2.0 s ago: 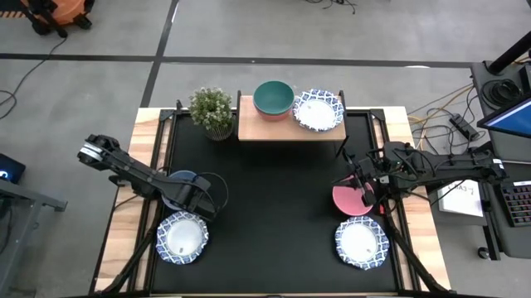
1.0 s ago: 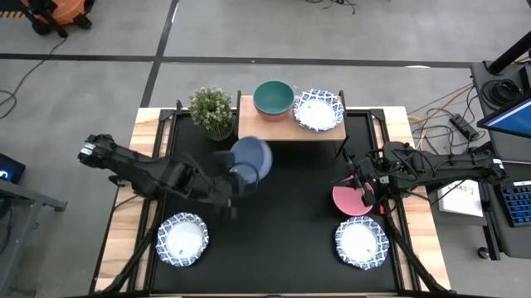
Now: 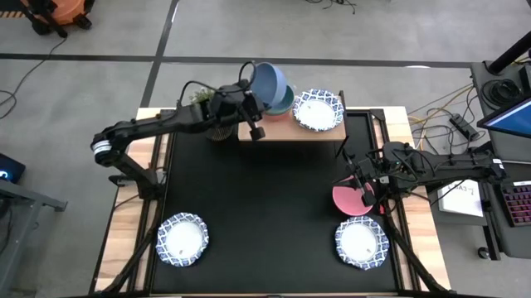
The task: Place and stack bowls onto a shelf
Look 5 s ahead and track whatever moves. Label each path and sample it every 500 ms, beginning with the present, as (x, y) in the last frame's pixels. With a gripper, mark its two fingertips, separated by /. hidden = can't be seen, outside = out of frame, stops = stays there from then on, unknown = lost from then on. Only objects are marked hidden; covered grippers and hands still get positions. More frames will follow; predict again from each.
blue bowl: (268, 84) (272, 95) stops
left gripper: (265, 103)/(266, 107) (269, 101)/(271, 108) (258, 105)/(262, 115) (252, 121)/(256, 131) (249, 140)/(252, 150) (247, 151)/(250, 161) stops
right gripper: (331, 184)/(334, 185) (331, 183)/(334, 185) (323, 168)/(325, 170) (306, 143)/(308, 145) (287, 117)/(289, 119) (277, 100)/(279, 102) (280, 97)/(281, 99) (282, 93)/(283, 95) (280, 85)/(281, 88) (277, 79)/(278, 82) (286, 101)/(287, 104)

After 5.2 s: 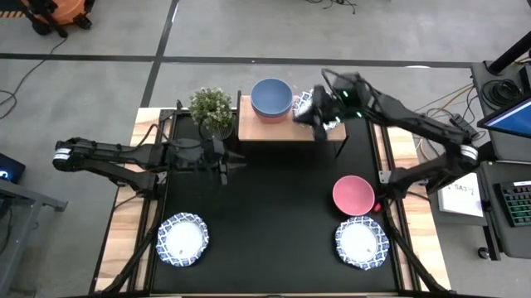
blue patterned white plate: (362, 243) (362, 243) (362, 243) (362, 243) (363, 244) (362, 243) (358, 246) (334, 246) (297, 189) (314, 100) (316, 99)
right gripper: (293, 118)/(295, 121) (321, 176)/(324, 181) (339, 210)/(345, 215) (343, 223)/(350, 226) (344, 228)/(350, 231) (344, 229)/(348, 231) (340, 232)/(344, 233) (326, 226)/(329, 228) (304, 163)/(308, 165) (329, 80)/(332, 83) (330, 79)/(332, 82)

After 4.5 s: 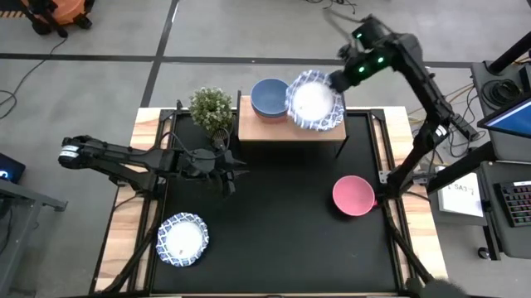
left gripper: (247, 164)/(250, 171) (247, 164)/(250, 171) (247, 164)/(250, 171) (248, 163)/(251, 171) (248, 163)/(251, 171) (248, 163)/(251, 171) (248, 163)/(251, 171) (233, 186)/(236, 194) (217, 209)/(221, 217) (202, 232)/(206, 241) (197, 244)/(202, 250)
right gripper: (329, 80)/(332, 83) (330, 79)/(332, 82) (330, 78)/(333, 80) (331, 74)/(335, 78) (331, 71)/(337, 75) (324, 81)/(328, 84) (321, 88)/(325, 90) (320, 115)/(324, 118) (319, 143)/(323, 147) (319, 171)/(322, 175) (319, 172)/(323, 177)

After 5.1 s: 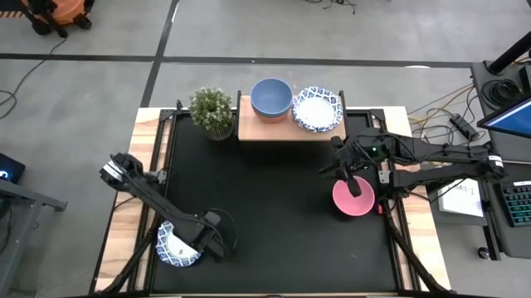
blue patterned white plate: (183, 239) (184, 239) (240, 197) (288, 154) (309, 110) (314, 91) (316, 95) (317, 102) (318, 106) stops
left gripper: (197, 245)/(202, 251) (197, 248)/(201, 251) (235, 212)/(239, 215) (273, 173)/(276, 176) (297, 131)/(300, 134) (307, 112)/(309, 115) (311, 108)/(313, 113) (314, 103)/(316, 113) (297, 107)/(299, 118) (273, 136)/(276, 148) (263, 159)/(265, 173)
right gripper: (319, 172)/(323, 177) (322, 183)/(331, 188) (329, 189)/(334, 194) (336, 192)/(339, 197) (339, 193)/(343, 198) (339, 194)/(344, 199) (339, 194)/(344, 199) (339, 194)/(344, 199) (334, 180)/(338, 187) (323, 163)/(325, 170) (322, 144)/(322, 149)

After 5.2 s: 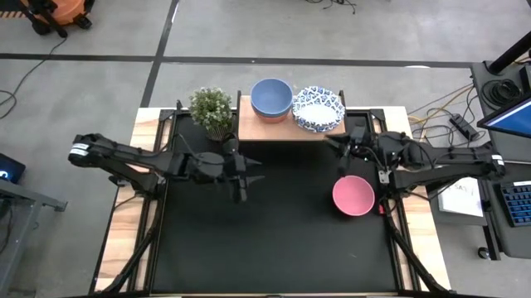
pink bowl: (353, 195) (353, 195) (353, 195) (353, 195) (353, 195) (353, 195) (352, 194) (322, 183) (294, 132) (286, 91) (281, 84)
left gripper: (262, 163)/(265, 177) (263, 164)/(265, 178) (261, 166)/(262, 180) (254, 170)/(256, 183) (253, 171)/(255, 184) (251, 171)/(253, 185) (251, 171)/(253, 185) (249, 169)/(251, 183) (248, 152)/(250, 166) (244, 133)/(248, 147) (243, 128)/(247, 143)
right gripper: (324, 136)/(324, 141) (323, 125)/(321, 129) (320, 128)/(318, 133) (319, 158)/(320, 163) (334, 193)/(339, 195) (334, 202)/(342, 198) (334, 202)/(339, 199) (316, 191)/(319, 188) (297, 150)/(299, 147) (285, 114)/(287, 110) (280, 106)/(281, 102)

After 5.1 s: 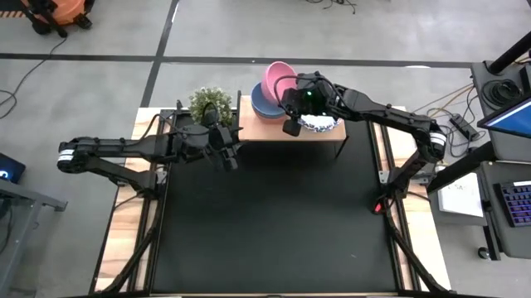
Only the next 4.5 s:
pink bowl: (280, 84) (278, 86) (276, 89) (272, 97) stops
right gripper: (279, 106)/(280, 102) (278, 106)/(279, 102) (276, 106)/(278, 102) (274, 104)/(276, 97) (268, 96)/(271, 90) (258, 95)/(259, 92) (256, 98)/(257, 95) (255, 101)/(256, 99) (276, 99)/(277, 97) (288, 96)/(288, 93)

